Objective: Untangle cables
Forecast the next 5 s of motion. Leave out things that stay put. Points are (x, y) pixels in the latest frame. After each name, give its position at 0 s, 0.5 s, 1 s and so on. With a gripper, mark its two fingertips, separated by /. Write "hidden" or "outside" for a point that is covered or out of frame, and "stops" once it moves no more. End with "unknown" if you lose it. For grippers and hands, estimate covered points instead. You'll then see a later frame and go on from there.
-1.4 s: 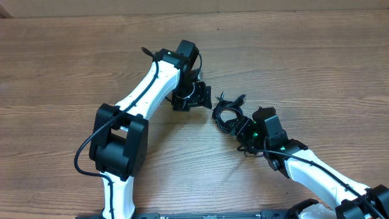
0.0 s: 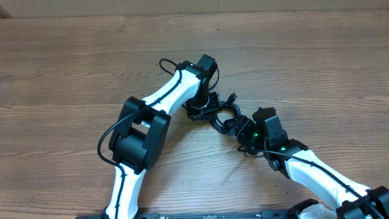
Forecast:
black cable bundle: (226, 116) (218, 117) (211, 119) (209, 122) (213, 121) (219, 118) (219, 116) (218, 116) stops
robot's left gripper: (211, 121)/(211, 121) (191, 110)/(191, 110) (196, 110)/(197, 110) (202, 111)/(202, 111) (204, 110)/(204, 110) (214, 105)/(214, 105) (214, 100)/(214, 101) stops
robot's right gripper: (227, 124)/(238, 136) (227, 123)/(239, 136) (224, 111)/(238, 123) (220, 118)/(230, 123) (222, 122)/(223, 122) (222, 123)/(222, 123) (226, 129)/(235, 133) (238, 113)/(249, 118) (230, 114)/(237, 116) (229, 115)/(239, 118) (229, 116)/(240, 119)

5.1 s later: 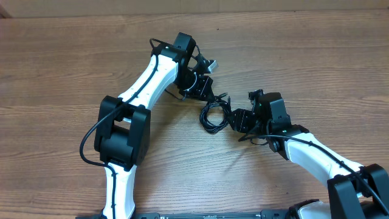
black cable bundle: (215, 115) (214, 114) (212, 112) (210, 111) (205, 109) (204, 107) (207, 107) (213, 108) (218, 109) (219, 110) (220, 111)
robot's left gripper: (213, 100)/(214, 100) (214, 100)/(215, 100) (215, 99)/(215, 99) (214, 97)/(214, 97) (213, 97)/(213, 97) (217, 98)/(217, 98) (204, 92)/(205, 92) (184, 91)/(190, 90) (194, 85)/(207, 89) (202, 84)/(213, 90) (206, 86)/(216, 93)
robot's right gripper: (228, 117)/(239, 119) (229, 120)/(239, 119) (231, 122)/(231, 122) (221, 114)/(221, 114) (211, 113)/(212, 113) (208, 108)/(212, 111) (204, 106)/(217, 114) (215, 105)/(233, 116) (209, 109)/(229, 118) (235, 104)/(256, 116) (237, 104)/(258, 116)

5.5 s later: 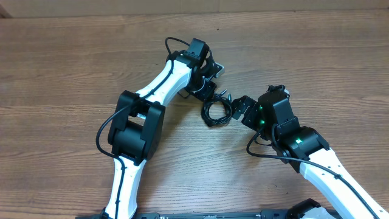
black cable bundle: (217, 110) (211, 111) (213, 104) (207, 103) (204, 109) (211, 105) (211, 107) (222, 106) (224, 100) (220, 90) (215, 82)
robot's left gripper: (209, 96)/(210, 97) (207, 95)/(207, 95) (215, 94)/(215, 95) (204, 93)/(204, 93) (205, 98)/(205, 98) (211, 71)/(211, 71) (200, 63)/(202, 63) (183, 79)/(206, 77) (181, 92)/(201, 85) (190, 100)/(210, 94) (196, 95)/(204, 93)
robot's right gripper: (236, 104)/(260, 117) (232, 110)/(256, 123) (217, 112)/(242, 109) (211, 116)/(230, 102) (217, 112)/(219, 110) (214, 126)/(214, 125) (216, 125)/(216, 125) (219, 118)/(219, 118) (223, 106)/(223, 106) (217, 94)/(218, 94) (215, 102)/(216, 101)

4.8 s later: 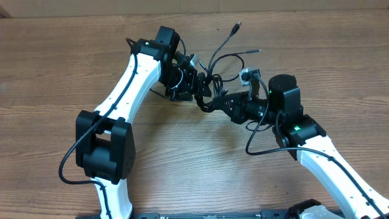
black cable bundle: (216, 82) (212, 82) (213, 83) (221, 85) (225, 86) (227, 85) (227, 81) (228, 76) (224, 78) (218, 83) (213, 87)
robot's left gripper: (193, 99)/(210, 94) (194, 98)/(208, 93) (202, 101)/(211, 96) (207, 99)/(207, 98) (212, 96)/(212, 96) (214, 91)/(214, 91) (217, 84)/(217, 84) (219, 83)/(219, 83) (222, 81)/(222, 81) (211, 79)/(211, 79) (208, 77)/(208, 77)
robot's right gripper: (216, 100)/(216, 100) (215, 102)/(215, 102) (215, 102)/(215, 102) (221, 103)/(221, 103) (240, 98)/(241, 98) (237, 95)/(238, 95) (223, 85)/(227, 88) (223, 78)/(236, 87) (222, 96)/(233, 102) (216, 105)/(233, 113) (228, 100)/(247, 112)

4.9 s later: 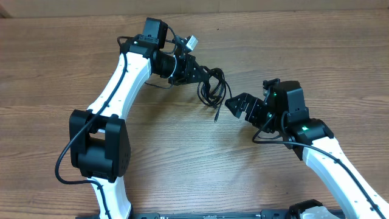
black cable bundle: (213, 88) (216, 86) (218, 85) (221, 83) (221, 83) (220, 94) (211, 107) (218, 105) (231, 102) stops
robot's left gripper: (207, 78)/(207, 78) (214, 76)/(214, 76) (216, 77)/(216, 77) (216, 77)/(216, 77) (217, 75)/(217, 75) (218, 79)/(219, 76) (208, 86)/(221, 79) (205, 89)/(215, 85) (194, 88)/(212, 84) (174, 81)/(195, 77) (162, 80)/(187, 73)
robot's right gripper: (228, 103)/(248, 114) (220, 112)/(234, 104) (220, 100)/(226, 90) (217, 103)/(220, 98) (215, 101)/(216, 97) (214, 98)/(214, 98) (216, 91)/(216, 91) (230, 81)/(230, 81) (246, 88)/(258, 92) (216, 107)/(230, 97) (224, 111)/(229, 108)

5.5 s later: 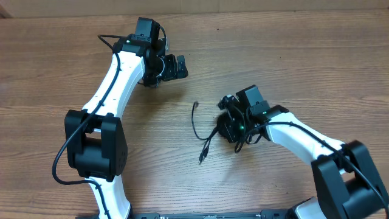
black cable bundle: (222, 127) (223, 125) (223, 125) (223, 125) (222, 124) (221, 123) (216, 127) (208, 116) (208, 117) stops
robot's left gripper: (162, 80)/(187, 74) (181, 88)/(199, 92) (201, 104)/(217, 117) (204, 109)/(215, 120) (207, 112)/(218, 123) (207, 113)/(213, 118) (207, 114)/(207, 115) (204, 104)/(204, 104) (205, 105)/(205, 105) stops
robot's right gripper: (221, 130)/(222, 130) (203, 111)/(223, 104) (263, 85)/(286, 97) (264, 86)/(286, 99) (264, 86)/(286, 99) (264, 86)/(286, 99) (250, 97)/(270, 108) (239, 106)/(256, 105) (236, 103)/(242, 113) (227, 104)/(232, 117) (230, 101)/(231, 109)

